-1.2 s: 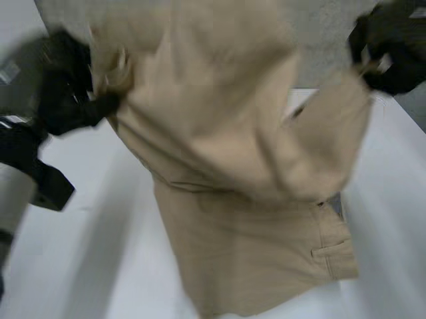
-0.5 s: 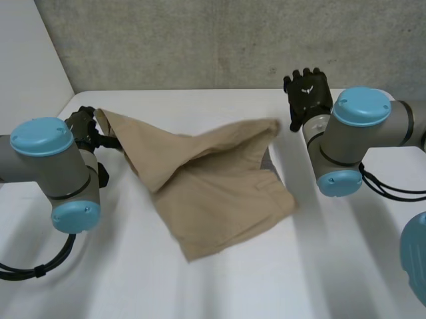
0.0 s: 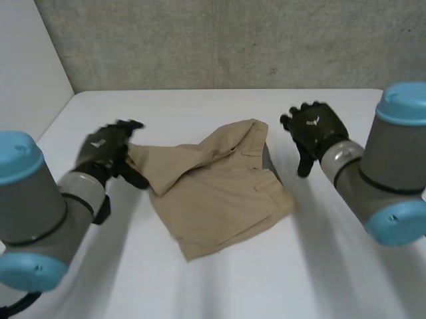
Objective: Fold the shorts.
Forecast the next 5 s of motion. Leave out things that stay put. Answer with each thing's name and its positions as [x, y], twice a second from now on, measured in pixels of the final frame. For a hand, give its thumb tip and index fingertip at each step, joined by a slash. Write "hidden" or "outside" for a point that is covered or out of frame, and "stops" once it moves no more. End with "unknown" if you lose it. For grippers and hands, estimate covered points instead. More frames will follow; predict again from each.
khaki shorts: [212, 186] [208, 186] [198, 174] [198, 174] [195, 171] [199, 164] [198, 157] [199, 148] [205, 139] [199, 146] [176, 171]
left robot hand: [144, 185]/[142, 125] [170, 175]/[176, 123] [115, 122]/[115, 75] [146, 200]/[155, 149] [150, 240]/[162, 186] [161, 255]/[160, 202] [191, 255]/[184, 203] [223, 237]/[210, 188] [246, 196]/[227, 162] [220, 178]/[210, 160] [137, 195]/[140, 174]
right robot hand: [302, 173]/[284, 120] [292, 227]/[268, 176] [292, 230]/[267, 179] [290, 226]/[265, 184] [280, 206]/[259, 177] [264, 136]/[253, 110] [235, 108]/[225, 82] [218, 98]/[206, 71] [219, 98]/[208, 70] [230, 119]/[217, 90] [252, 169]/[235, 137]

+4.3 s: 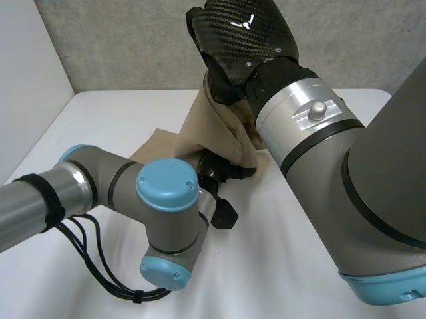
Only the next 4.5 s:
khaki shorts: [208, 136] [185, 161] [163, 186] [166, 176] [168, 167] [167, 167] [167, 166] [167, 167] [196, 174] [211, 67]
left robot hand: [254, 171]/[238, 154] [170, 188]/[168, 168] [87, 206]/[97, 183] [105, 148]/[117, 123] [120, 103]/[133, 74] [120, 104]/[133, 74] [120, 106]/[134, 74] [121, 110]/[134, 78] [120, 180]/[124, 159] outside
right robot hand: [220, 99]/[210, 70] [243, 149]/[228, 118] [266, 199]/[246, 166] [250, 201]/[239, 159] [236, 203]/[233, 155] [233, 205]/[230, 160] [230, 208]/[226, 164] [221, 200]/[219, 172] [286, 185]/[267, 164] outside

